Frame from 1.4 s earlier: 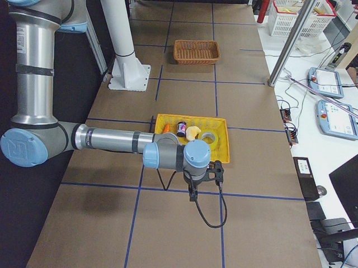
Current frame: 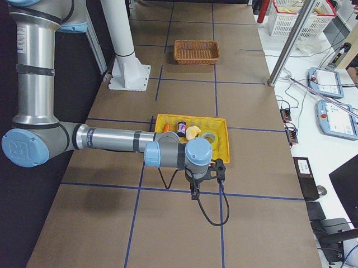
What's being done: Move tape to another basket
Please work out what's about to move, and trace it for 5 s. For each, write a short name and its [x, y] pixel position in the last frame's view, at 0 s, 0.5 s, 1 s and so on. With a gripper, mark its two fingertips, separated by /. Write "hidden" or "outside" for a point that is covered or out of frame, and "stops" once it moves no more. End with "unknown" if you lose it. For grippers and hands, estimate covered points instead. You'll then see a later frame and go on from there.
yellow tape roll: [209, 140] [209, 140] [209, 140] [209, 140] [209, 140] [209, 140] [209, 140] [213, 132] [217, 124] [219, 114] [211, 89]
robot's left gripper: outside outside outside outside outside outside outside outside outside outside [214, 2]/[215, 6]
robot's right gripper: [193, 174]/[194, 194] [208, 163]/[210, 182] [213, 142]/[215, 160] [212, 135]/[213, 151] [212, 136]/[213, 150] [209, 139]/[210, 153] [209, 141]/[210, 153] [210, 145]/[210, 149] [215, 134]/[215, 137] [218, 112]/[218, 116] [214, 89]/[213, 92]

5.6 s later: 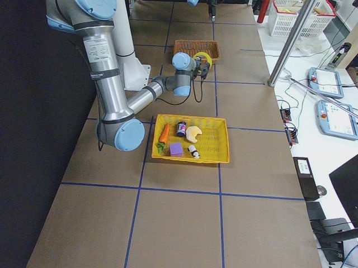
yellow tape roll: [202, 61] [188, 48] [178, 40] [172, 36] [168, 34] [164, 32] [165, 34] [166, 37] [165, 36] [165, 34] [164, 32]
robot's left gripper: [212, 19]/[214, 21] [204, 26]/[208, 24] [200, 25]/[205, 18] [191, 25]/[198, 15] [183, 25]/[191, 14] [176, 27]/[185, 17] [167, 32]/[176, 23] [165, 34]/[174, 25] [164, 35]/[172, 26] [165, 33]/[169, 29] [167, 31]/[169, 29]
robot's right gripper: [201, 71]/[200, 74] [187, 55]/[186, 58] [176, 46]/[175, 49] [170, 42]/[169, 45] [163, 37]/[162, 40] [164, 40]/[163, 43] [165, 42]/[164, 45] [165, 43]/[164, 46] [165, 43]/[164, 46] [165, 38]/[162, 48] [165, 37]/[162, 50]

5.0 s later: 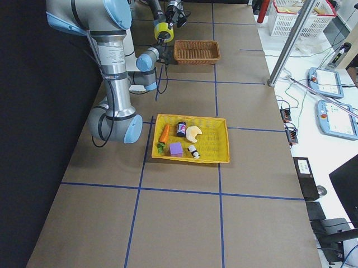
yellow tape roll: [164, 32] [176, 32] [186, 34] [191, 40] [196, 46] [195, 51] stops
robot's left gripper: [167, 31]/[169, 29] [179, 27]/[181, 26] [188, 35]/[190, 34] [195, 42]/[196, 42] [196, 49]/[197, 50] [194, 50]/[195, 52] [197, 41]/[199, 45] [207, 23]/[207, 27] [208, 9]/[208, 13] [204, 3]/[203, 7] outside/[202, 2]
robot's right gripper: [165, 37]/[162, 50] [172, 41]/[169, 55] [195, 56]/[191, 71] [208, 77]/[207, 91] [213, 94]/[215, 107] [217, 101]/[219, 115] [217, 115]/[220, 130] [216, 138]/[221, 154] [201, 165]/[204, 184] [195, 175]/[198, 196] [196, 179]/[199, 200]

